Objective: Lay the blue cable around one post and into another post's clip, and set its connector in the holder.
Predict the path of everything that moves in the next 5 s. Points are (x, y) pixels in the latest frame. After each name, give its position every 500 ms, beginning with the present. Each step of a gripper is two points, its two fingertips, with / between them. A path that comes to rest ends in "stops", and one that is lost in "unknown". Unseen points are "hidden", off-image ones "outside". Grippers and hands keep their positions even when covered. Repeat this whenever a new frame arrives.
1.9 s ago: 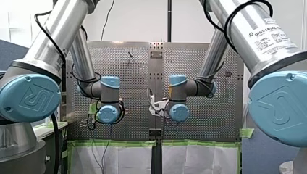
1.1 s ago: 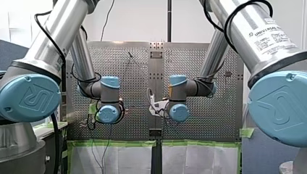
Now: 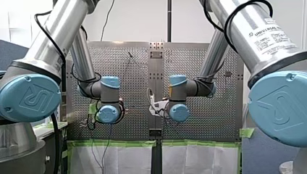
blue cable: (117, 115) (117, 115) (117, 116) (117, 117) (114, 120) (113, 120) (113, 112) (117, 102) (118, 91) (115, 84) (111, 79)
left gripper: (121, 100)/(122, 110) (121, 100)/(122, 110) (121, 100)/(122, 110) (120, 101)/(121, 111) (114, 106)/(115, 115) (112, 108)/(113, 116) (111, 102)/(111, 105) (118, 87)/(118, 90) (121, 69)/(121, 72) (118, 52)/(118, 54) (115, 43)/(115, 45)
right gripper: (170, 102)/(170, 105) (170, 103)/(170, 106) (169, 106)/(169, 108) (169, 107)/(169, 110) (169, 107)/(169, 110) (167, 104)/(167, 107) (161, 85)/(161, 87) (163, 66)/(163, 69) (161, 63)/(161, 66) (158, 55)/(158, 57) (155, 50)/(155, 52)

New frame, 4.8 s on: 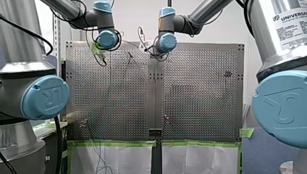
blue cable: (112, 80) (109, 79) (106, 78) (108, 78) (112, 80) (112, 84) (113, 88) (113, 89) (114, 87) (120, 83) (123, 82)
left gripper: (116, 43)/(116, 46) (113, 42)/(113, 44) (110, 45)/(110, 47) (112, 46)/(112, 49) (118, 50)/(118, 53) (118, 56)/(118, 58) (118, 61)/(118, 63) stops
right gripper: (156, 50)/(156, 53) (154, 49)/(154, 52) (154, 47)/(154, 50) (155, 39)/(155, 42) (154, 35)/(154, 38) (155, 43)/(155, 46) (156, 51)/(156, 53) (159, 56)/(159, 59) (162, 64)/(162, 67) (170, 73)/(170, 76) (172, 87)/(172, 90)

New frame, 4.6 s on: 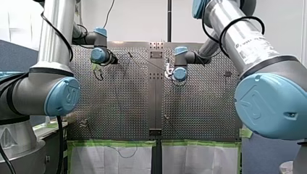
blue cable: (121, 82) (124, 82) (127, 82) (130, 82) (134, 82) (140, 82) (143, 85) (143, 86) (144, 86) stops
right gripper: (172, 75)/(172, 78) (172, 91)/(172, 93) (172, 106)/(172, 109) (172, 122)/(172, 124) (179, 128)/(179, 131) (191, 133)/(191, 136) (196, 135)/(196, 137) (195, 139)/(195, 142) (197, 135)/(197, 138) (200, 132)/(200, 134) (200, 131)/(200, 134)

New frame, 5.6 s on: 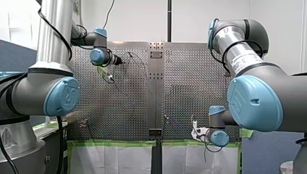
left gripper: (124, 62)/(124, 63) (123, 61)/(122, 62) (124, 59)/(124, 61) (127, 68)/(126, 70) (129, 76)/(128, 78) (131, 85)/(130, 87) (137, 95)/(136, 97) (143, 105)/(141, 107) (144, 112)/(141, 119) (145, 113)/(142, 125) (148, 111)/(145, 123)
right gripper: (200, 131)/(200, 134) (200, 131)/(200, 134) (200, 131)/(200, 134) (199, 131)/(199, 134) (199, 131)/(199, 134) (199, 131)/(199, 134) (196, 128)/(196, 131) (193, 125)/(193, 128) (193, 122)/(193, 124) (191, 121)/(191, 124) (188, 123)/(188, 126)

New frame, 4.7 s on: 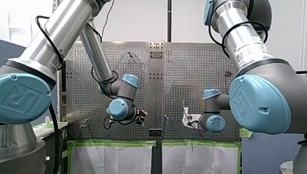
left gripper: (146, 112)/(143, 124) (149, 110)/(146, 122) (152, 114)/(149, 126) (148, 114)/(146, 126) (142, 115)/(140, 123) (134, 113)/(132, 117) (129, 101)/(128, 103) (125, 83)/(124, 84) (121, 72)/(120, 73) (120, 59)/(118, 61) (117, 38)/(116, 40)
right gripper: (190, 121)/(190, 124) (187, 125)/(187, 128) (184, 126)/(184, 129) (183, 126)/(183, 129) (185, 126)/(185, 129) (189, 124)/(189, 127) stops

